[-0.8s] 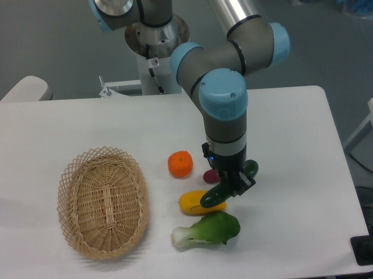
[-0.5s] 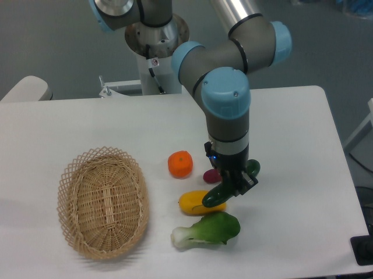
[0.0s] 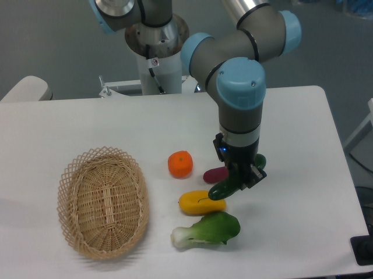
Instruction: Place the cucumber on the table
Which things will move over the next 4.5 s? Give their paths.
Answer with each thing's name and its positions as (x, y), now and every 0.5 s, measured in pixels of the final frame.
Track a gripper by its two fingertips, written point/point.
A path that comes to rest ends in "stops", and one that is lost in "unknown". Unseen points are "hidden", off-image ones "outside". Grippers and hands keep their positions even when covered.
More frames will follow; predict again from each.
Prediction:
dark green cucumber: (238, 177) (241, 171) (252, 177) (261, 185) (262, 190) stops
gripper: (241, 187)/(232, 179) (244, 177)/(237, 168) (253, 179)/(247, 170) (262, 195)/(257, 185) (265, 196)/(260, 187) (262, 197)/(256, 188) (261, 197)/(255, 187) (270, 204)/(253, 180) (278, 213)/(256, 189) (291, 208)/(268, 181)

